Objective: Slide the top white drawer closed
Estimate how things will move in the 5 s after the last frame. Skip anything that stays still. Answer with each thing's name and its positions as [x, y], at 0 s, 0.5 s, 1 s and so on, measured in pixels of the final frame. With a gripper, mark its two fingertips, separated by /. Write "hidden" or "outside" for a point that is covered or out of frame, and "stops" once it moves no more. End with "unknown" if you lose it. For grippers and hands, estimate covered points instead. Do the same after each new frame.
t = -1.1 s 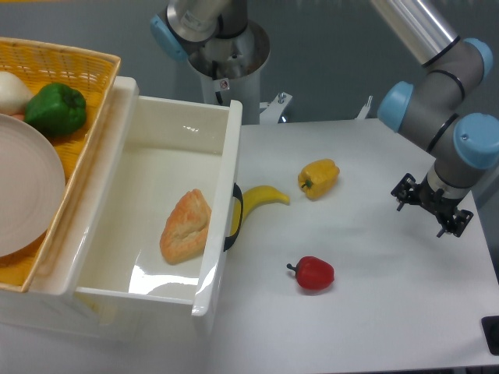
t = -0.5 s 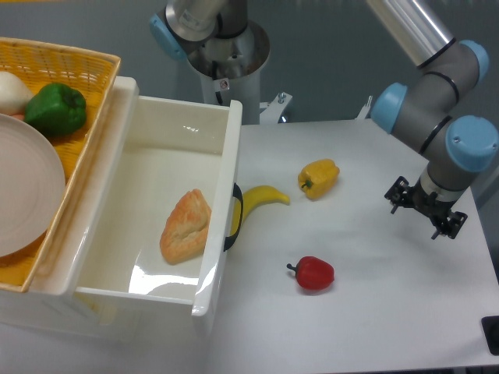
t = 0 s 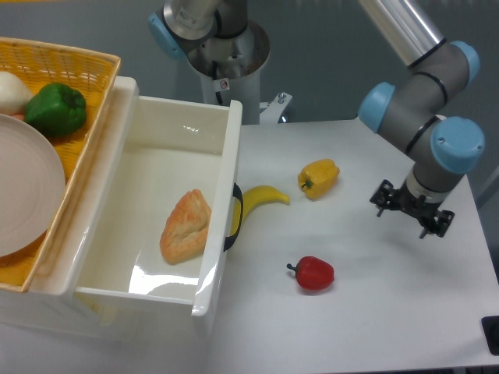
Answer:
white drawer with black handle: [161, 207] [161, 207] [161, 207] [161, 207] [161, 207] [161, 207] [160, 207] [153, 205] [144, 204] [127, 203] [109, 203]
golden bread pastry: [186, 227] [186, 227] [186, 227] [186, 227] [186, 227] [186, 227] [185, 226] [180, 225] [172, 223] [157, 223] [139, 222]
gripper: [420, 236]/[381, 216] [385, 227]/[354, 216] [337, 241]/[331, 240] [286, 247]/[285, 247] [264, 229]/[263, 229] [251, 223]/[250, 223] [245, 219]/[244, 219] [235, 214]/[234, 214] [227, 211]/[227, 211] [212, 211]/[211, 211] [195, 211]/[194, 211]

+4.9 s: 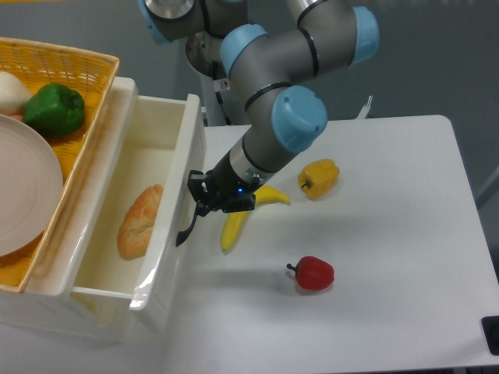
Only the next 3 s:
white drawer with black handle: [113, 203] [94, 203] [77, 201] [61, 199] stops
golden bread pastry: [143, 222] [125, 221] hidden hidden hidden hidden hidden
gripper: [199, 211]/[198, 211] [181, 211]/[180, 210] [163, 209]/[162, 208] [145, 206]/[144, 206] [149, 207]/[147, 207] [244, 224]/[227, 220] [366, 217]/[321, 212]

